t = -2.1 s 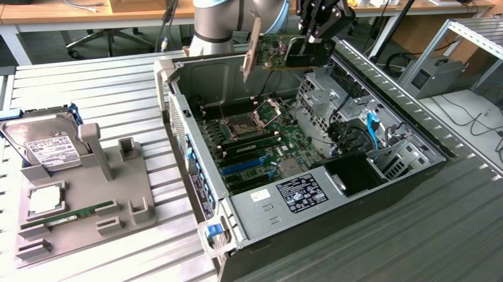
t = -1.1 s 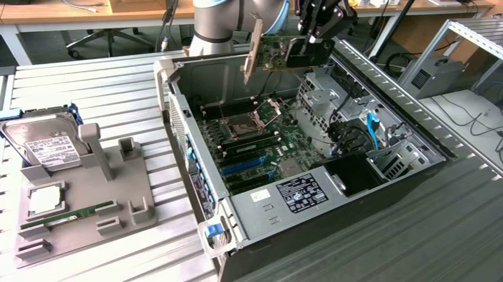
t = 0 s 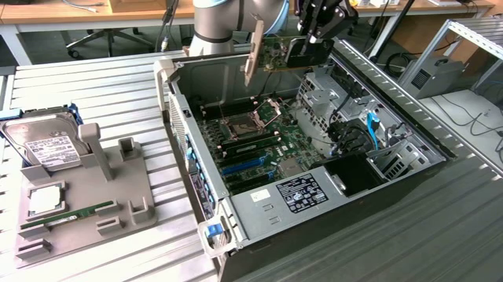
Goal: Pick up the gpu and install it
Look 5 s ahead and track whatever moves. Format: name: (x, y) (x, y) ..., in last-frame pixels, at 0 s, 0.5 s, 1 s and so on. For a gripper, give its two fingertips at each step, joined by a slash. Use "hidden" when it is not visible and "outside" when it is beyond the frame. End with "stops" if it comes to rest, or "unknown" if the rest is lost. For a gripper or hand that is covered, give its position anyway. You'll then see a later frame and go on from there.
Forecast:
green graphics card with black fan: (291, 53) (291, 53) (291, 53) (292, 53) (291, 53) (290, 54) (290, 55) (288, 56) (287, 59) (286, 62) (285, 64)
gripper: (301, 44)/(307, 49) (301, 44)/(307, 50) (301, 44)/(307, 50) (301, 44)/(307, 50) (301, 44)/(307, 50) (301, 44)/(306, 50) (301, 44)/(306, 50) (300, 47)/(305, 53) (298, 50)/(303, 56) (297, 53)/(302, 59) (295, 55)/(300, 61)

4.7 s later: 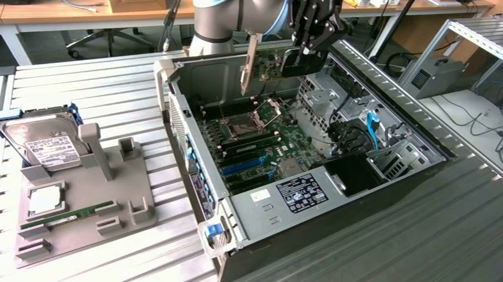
green graphics card with black fan: (285, 63) (284, 65) (284, 66) (283, 66) (283, 67) (281, 72) (279, 76) (277, 81) (276, 82) stops
gripper: (296, 54)/(301, 60) (295, 56)/(299, 62) (294, 57)/(299, 62) (294, 57)/(299, 62) (293, 58)/(298, 63) (290, 60)/(295, 65) (289, 64)/(293, 70) (287, 69)/(292, 74) (286, 70)/(291, 76) stops

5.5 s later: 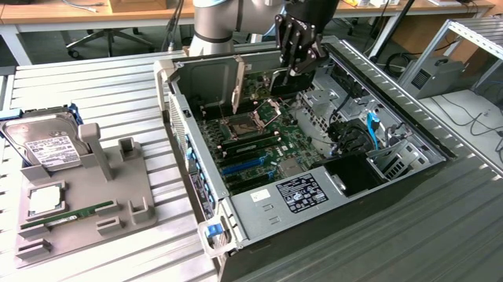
green graphics card with black fan: (273, 86) (273, 88) (272, 91) (271, 93) (270, 95) (269, 97) (268, 99) (267, 100) (267, 102) stops
gripper: (284, 74)/(289, 80) (283, 76)/(288, 82) (283, 77)/(287, 83) (282, 79)/(286, 85) (279, 83)/(284, 89) (278, 85)/(282, 91) (278, 86)/(282, 92) (277, 87)/(281, 93) (277, 89)/(281, 95) stops

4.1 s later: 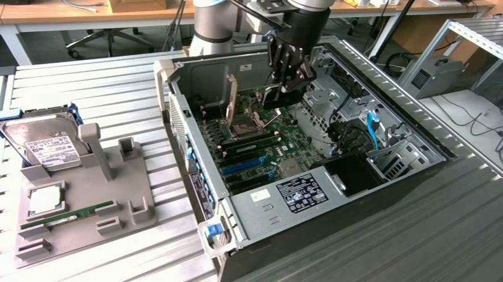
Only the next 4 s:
green graphics card with black fan: (266, 103) (267, 104) (267, 106) (267, 108) (267, 110) (269, 112) stops
gripper: (277, 89)/(281, 95) (275, 90)/(279, 96) (274, 91)/(278, 97) (277, 94)/(281, 100) (278, 97)/(283, 103) (280, 99)/(284, 105) stops

